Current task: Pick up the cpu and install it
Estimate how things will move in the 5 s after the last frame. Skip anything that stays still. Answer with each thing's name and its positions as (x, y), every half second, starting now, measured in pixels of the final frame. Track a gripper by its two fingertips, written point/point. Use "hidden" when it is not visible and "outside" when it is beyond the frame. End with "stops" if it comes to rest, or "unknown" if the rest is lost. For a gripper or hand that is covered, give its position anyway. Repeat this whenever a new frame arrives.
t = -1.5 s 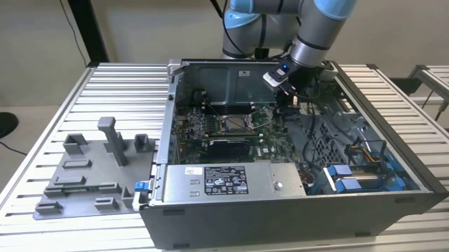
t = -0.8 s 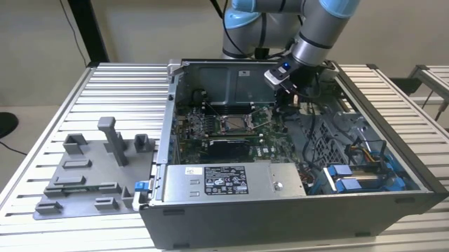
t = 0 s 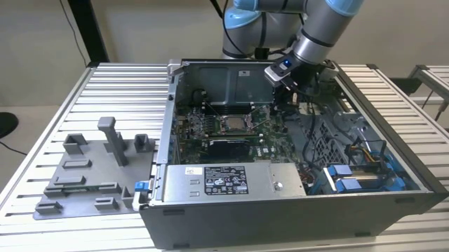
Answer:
metal CPU socket load plate: (260, 117) (259, 116) (257, 115) (255, 115) (252, 114) (248, 113) (244, 115) (238, 120) (236, 123) stops
gripper: (272, 114)/(272, 114) (271, 113)/(271, 113) (269, 112)/(269, 112) (267, 112)/(267, 112) (263, 111)/(263, 111) (257, 111)/(257, 111) (250, 112)/(250, 112) (242, 112)/(242, 112) (235, 112)/(235, 112) (226, 114)/(226, 114) (222, 116)/(222, 116)

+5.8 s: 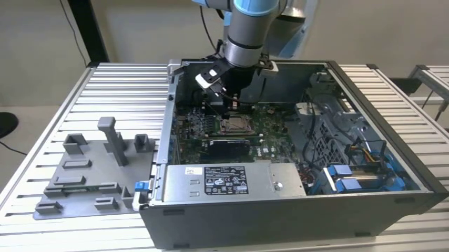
gripper: (224, 118)/(224, 118) (224, 118)/(224, 118) (223, 119)/(223, 119) (222, 120)/(222, 120) (222, 121)/(222, 121) (222, 122)/(222, 122) (222, 119)/(222, 119) (222, 113)/(222, 113) (222, 107)/(222, 107) (216, 107)/(216, 107) (214, 106)/(214, 106)

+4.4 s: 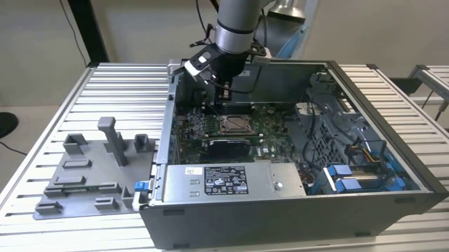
gripper: (217, 107)/(217, 107) (215, 107)/(215, 107) (210, 104)/(210, 104) (207, 107)/(207, 107) (204, 108)/(204, 108) (203, 109)/(203, 109) (201, 109)/(201, 109) (201, 106)/(201, 106) (198, 105)/(198, 105) stops

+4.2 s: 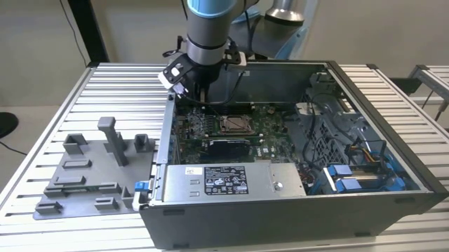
thin metal socket lever: (213, 109) (213, 109) (213, 109) (213, 109) (213, 109) (214, 108) (216, 108) (217, 107) (218, 107) (220, 106) (222, 107)
gripper: (198, 105)/(198, 105) (197, 104)/(197, 104) (197, 102)/(197, 102) (197, 100)/(197, 100) (198, 100)/(198, 100) (199, 102)/(199, 102) (201, 102)/(201, 102) (203, 101)/(203, 101) (206, 100)/(206, 100) (210, 99)/(210, 99) (215, 99)/(215, 99)

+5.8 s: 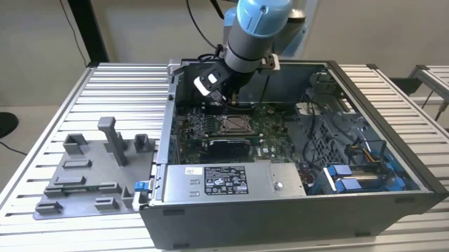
thin metal socket lever: (226, 107) (226, 108) (227, 109) (229, 111) (230, 112) (231, 114) stops
gripper: (222, 99)/(222, 99) (222, 99)/(222, 99) (222, 101)/(222, 101) (221, 103)/(221, 103) (221, 105)/(221, 105) (220, 107)/(220, 107) stops

